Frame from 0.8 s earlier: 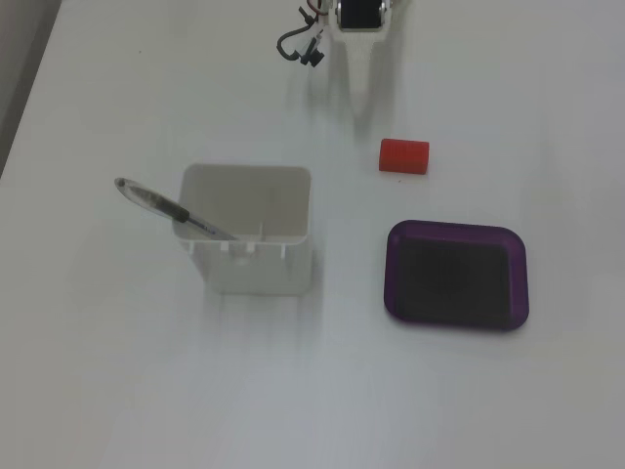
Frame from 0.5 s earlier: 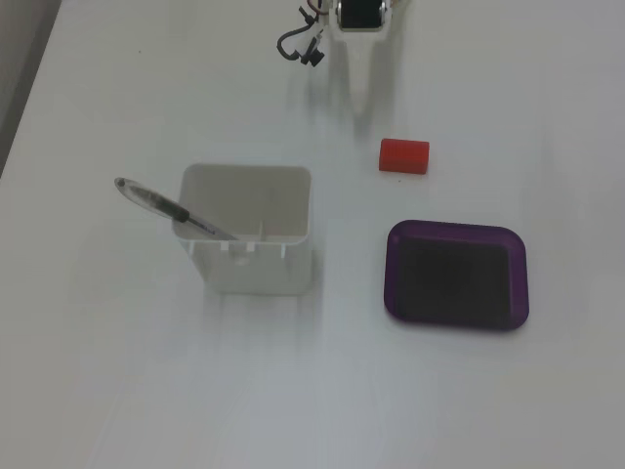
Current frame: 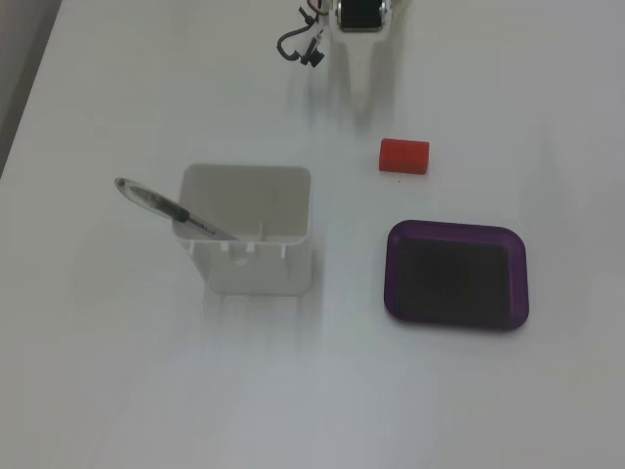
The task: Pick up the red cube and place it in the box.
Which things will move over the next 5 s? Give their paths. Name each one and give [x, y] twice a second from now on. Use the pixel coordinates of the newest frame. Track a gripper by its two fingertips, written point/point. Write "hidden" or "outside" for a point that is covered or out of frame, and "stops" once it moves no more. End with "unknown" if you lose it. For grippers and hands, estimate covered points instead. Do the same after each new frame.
red block: [404, 156] [404, 156] [404, 156] [404, 156] [404, 156] [404, 156] [405, 152] [445, 141] [515, 162] [491, 229] [446, 244]
gripper: [361, 102]/[360, 104] [363, 83]/[362, 83] [361, 91]/[359, 103] [408, 106]/[413, 135] [411, 126]/[415, 161] [409, 132]/[413, 166] [407, 136]/[409, 158] [419, 143]/[420, 150] [515, 160]/[522, 162] [496, 242]/[502, 246] [459, 228]/[463, 233]

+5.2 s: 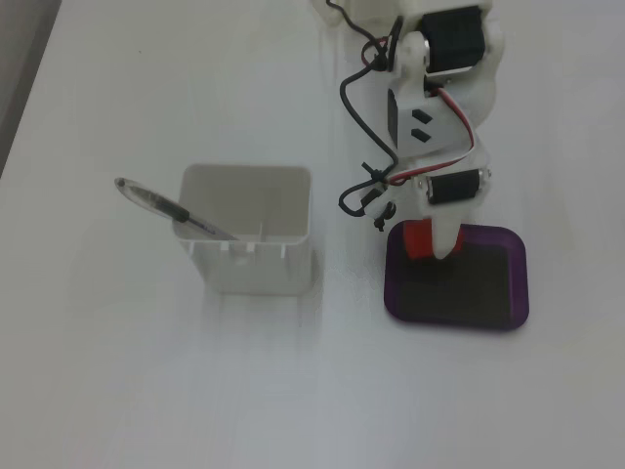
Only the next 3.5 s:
red block: [433, 238] [433, 238] [436, 250] stops
gripper: [440, 228]/[442, 234] [438, 228]/[441, 235] [439, 226]/[446, 244] [446, 148]/[455, 166] [411, 58]/[418, 76] [379, 85]/[382, 99] [381, 109]/[383, 115] [380, 104]/[380, 104]

